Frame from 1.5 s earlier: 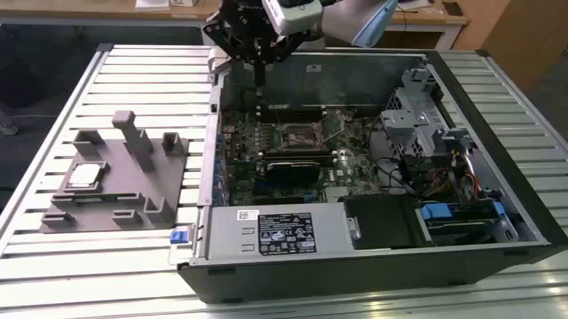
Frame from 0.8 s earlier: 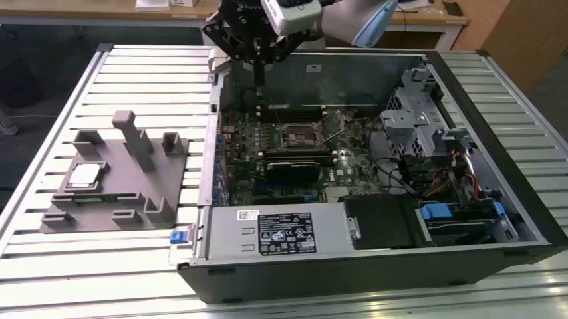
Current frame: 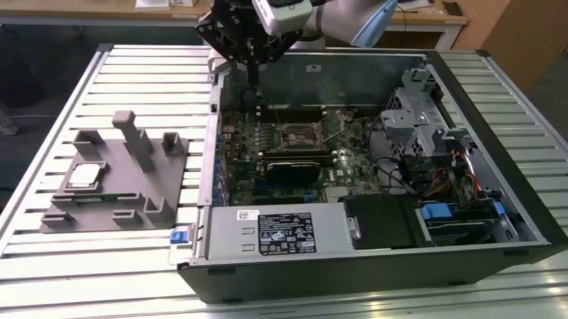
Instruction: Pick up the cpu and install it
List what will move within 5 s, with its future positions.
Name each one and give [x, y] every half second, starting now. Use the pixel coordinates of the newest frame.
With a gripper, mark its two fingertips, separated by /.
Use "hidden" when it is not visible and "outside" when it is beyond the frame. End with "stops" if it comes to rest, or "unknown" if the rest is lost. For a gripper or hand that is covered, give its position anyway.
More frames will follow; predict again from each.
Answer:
gripper: [255, 96]/[254, 96] [252, 96]/[251, 96] [250, 97]/[249, 97] [247, 97]/[247, 97] [245, 97]/[245, 97] [244, 97]/[243, 97] [243, 98]/[242, 98] [241, 98]/[241, 98] [240, 99]/[240, 99] [238, 99]/[238, 99] [235, 100]/[235, 100]

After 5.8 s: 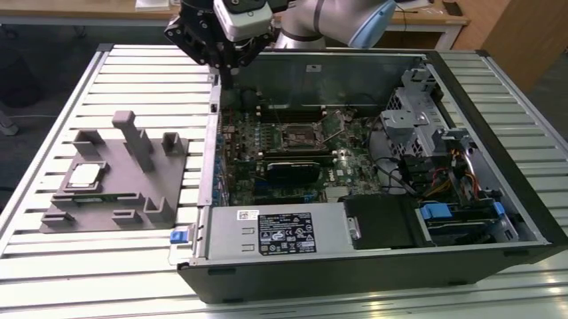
gripper: [231, 100]/[230, 100] [227, 101]/[227, 101] [225, 101]/[224, 101] [222, 101]/[222, 101] [220, 101]/[219, 101] [217, 102]/[217, 102] [215, 102]/[214, 102] [212, 103]/[212, 103] [210, 103]/[209, 103] [207, 103]/[207, 103] [205, 104]/[204, 104]

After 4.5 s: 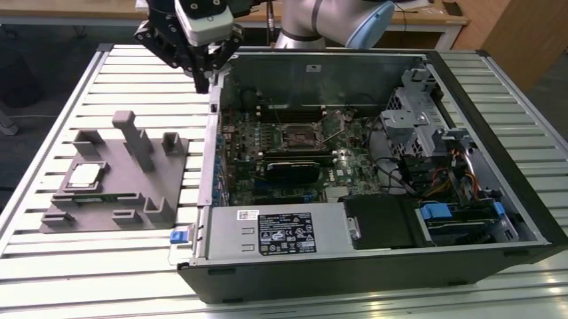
gripper: [207, 103]/[207, 103] [205, 104]/[204, 104] [202, 104]/[202, 104] [200, 104]/[199, 104] [197, 104]/[197, 104] [195, 105]/[195, 105] [193, 105]/[192, 105] [190, 105]/[190, 105] [188, 106]/[187, 106] stops

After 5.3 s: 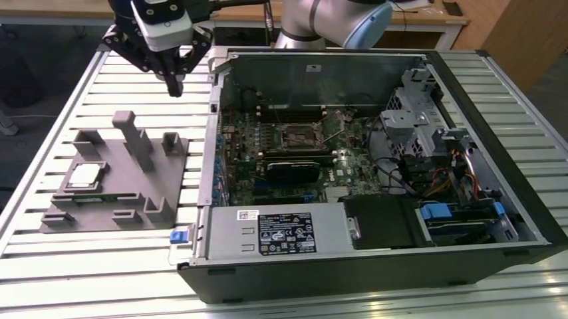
gripper: [182, 107]/[182, 107] [180, 107]/[180, 107] [178, 107]/[177, 107] [175, 108]/[175, 108] [173, 108]/[173, 108] [171, 108]/[170, 108] [168, 109]/[168, 109] [165, 109]/[165, 109] [162, 109]/[161, 109] [157, 110]/[156, 110] [152, 110]/[152, 110]

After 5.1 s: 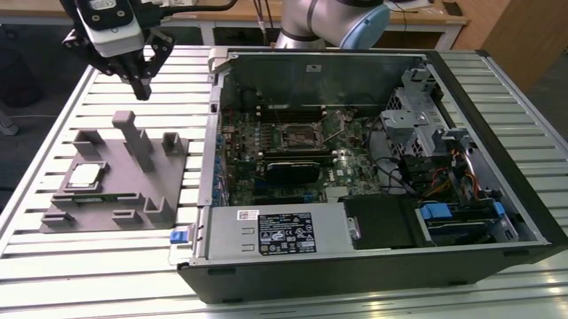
gripper: [151, 110]/[151, 110] [147, 111]/[147, 111] [143, 111]/[143, 111] [139, 112]/[139, 111] [136, 112]/[135, 112] [132, 112]/[131, 112] [128, 113]/[127, 113] [124, 113]/[124, 113] [120, 114]/[120, 114] [116, 114]/[116, 114] [112, 114]/[112, 114]

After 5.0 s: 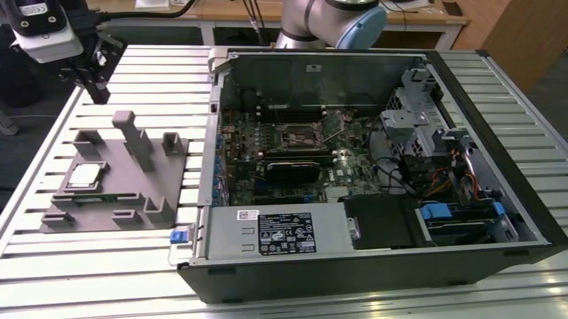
gripper: [112, 114]/[112, 114] [108, 115]/[108, 115] [104, 115]/[104, 115] [100, 116]/[99, 116] [94, 116]/[94, 116] [88, 117]/[87, 117] [78, 117]/[78, 117] [69, 118]/[69, 118] [62, 119]/[62, 119] [56, 119]/[56, 119] [52, 120]/[51, 120]

